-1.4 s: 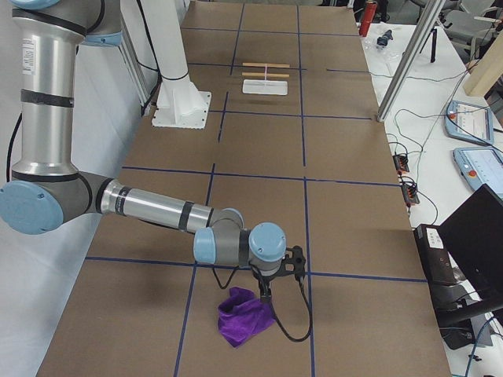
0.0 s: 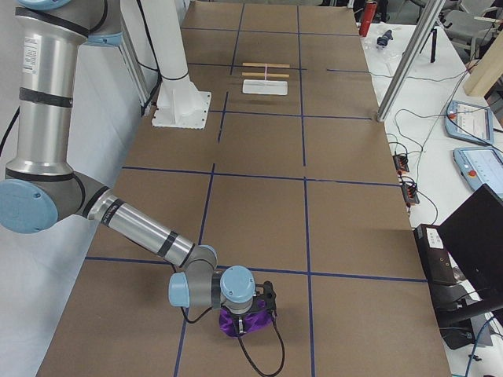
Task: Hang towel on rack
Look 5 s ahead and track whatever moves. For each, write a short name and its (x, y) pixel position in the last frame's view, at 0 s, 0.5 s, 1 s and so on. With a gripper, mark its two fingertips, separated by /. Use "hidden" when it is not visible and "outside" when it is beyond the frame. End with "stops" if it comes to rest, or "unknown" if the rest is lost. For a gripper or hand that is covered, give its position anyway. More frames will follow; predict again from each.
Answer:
purple towel: (245, 317) (284, 260) (322, 204) (361, 148) (341, 119) (318, 91) (294, 63) (291, 59) stops
robot's left gripper: outside outside outside outside outside (311, 16)/(314, 12) (303, 44)/(311, 35) (295, 56)/(305, 46) (295, 58)/(304, 48) (298, 59)/(307, 50) (300, 59)/(308, 51)
robot's right gripper: (239, 308)/(240, 321) (272, 280)/(273, 282) (337, 216)/(338, 218) (362, 145)/(363, 147) (342, 93)/(343, 94) (308, 67)/(309, 68) (289, 58)/(289, 60) (286, 57)/(287, 58) stops

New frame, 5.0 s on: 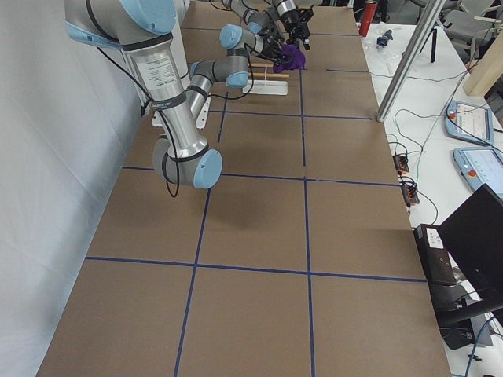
purple towel: (289, 58) (290, 59) (291, 60) (292, 64) (293, 70) (290, 71) (282, 69) (273, 66) (269, 66) (268, 67) (268, 71)
robot's left gripper: (300, 59)/(308, 51) (304, 57)/(306, 56) (306, 55)/(306, 55) (307, 55)/(307, 54) (305, 51)/(306, 51) (298, 37)/(298, 37) (288, 34)/(289, 34) (277, 37)/(277, 37) (272, 43)/(272, 43) (273, 40)/(273, 40) (275, 46)/(275, 46)
robot's right gripper: (285, 56)/(286, 57) (285, 56)/(286, 57) (285, 55)/(286, 57) (280, 47)/(286, 60) (277, 48)/(285, 66) (290, 64)/(298, 83) (300, 89)/(307, 108) (301, 112)/(310, 129) (300, 118)/(309, 135) (300, 120)/(309, 137) (301, 122)/(310, 139)

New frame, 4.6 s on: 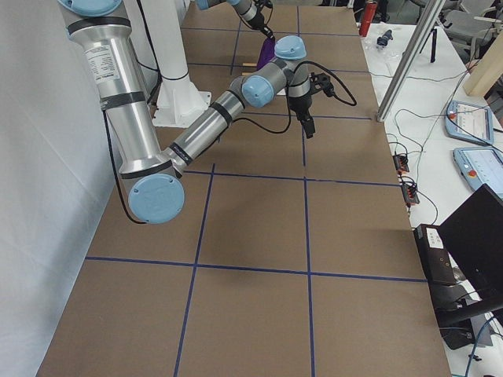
purple towel: (268, 67) (268, 72) (267, 78) stops
robot's left gripper: (274, 41)/(274, 41) (275, 47)/(275, 47) (273, 41)/(279, 50) (280, 33)/(283, 45) (292, 18)/(290, 30) (298, 3)/(294, 13) outside/(289, 1) outside/(280, 2) stops
robot's right gripper: (300, 120)/(309, 137) (301, 122)/(310, 139) (302, 130)/(311, 148) (299, 157)/(311, 174) (290, 197)/(303, 219) (273, 226)/(281, 253) (279, 229)/(287, 256) (276, 236)/(282, 264) (272, 241)/(276, 270) (277, 250)/(280, 279) (282, 243)/(285, 271)

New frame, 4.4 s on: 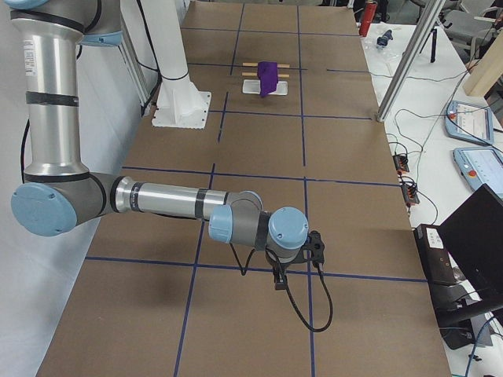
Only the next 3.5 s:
robot's right gripper: (275, 250)/(278, 280) (282, 243)/(285, 272) stops

